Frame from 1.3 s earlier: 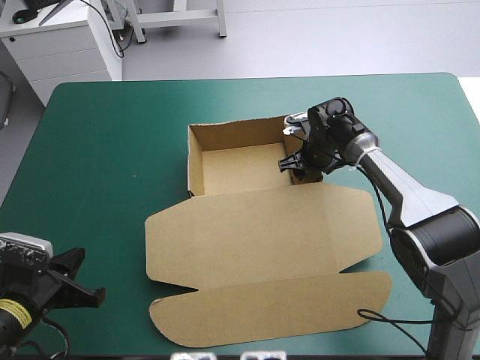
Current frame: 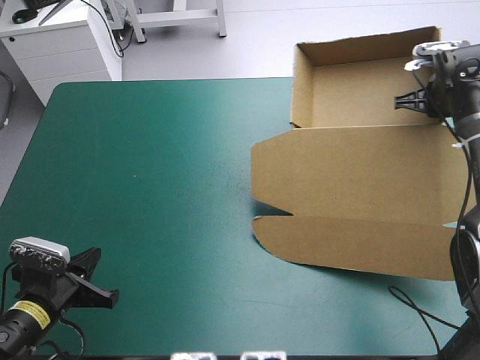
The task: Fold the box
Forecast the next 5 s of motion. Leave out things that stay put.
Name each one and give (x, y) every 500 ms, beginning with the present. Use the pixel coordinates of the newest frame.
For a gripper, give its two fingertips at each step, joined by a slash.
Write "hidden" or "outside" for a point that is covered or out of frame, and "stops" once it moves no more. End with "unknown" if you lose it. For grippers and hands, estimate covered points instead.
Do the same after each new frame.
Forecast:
open brown cardboard box: (368, 155) (378, 167) (388, 178) (392, 183) stops
left gripper: (99, 250)/(118, 295) (99, 247)/(118, 294) (100, 245)/(118, 292) (100, 245)/(119, 292) (100, 246)/(119, 293) (100, 247)/(118, 295) (100, 250)/(118, 301) (101, 258)/(117, 311) stops
right gripper: (433, 114)/(439, 115) (439, 131)/(453, 133) (445, 148)/(467, 151) (434, 124)/(449, 123) (412, 89)/(412, 80) (358, 178)/(361, 152) (368, 278)/(380, 226) (375, 311)/(391, 258) (375, 320)/(392, 271) stops

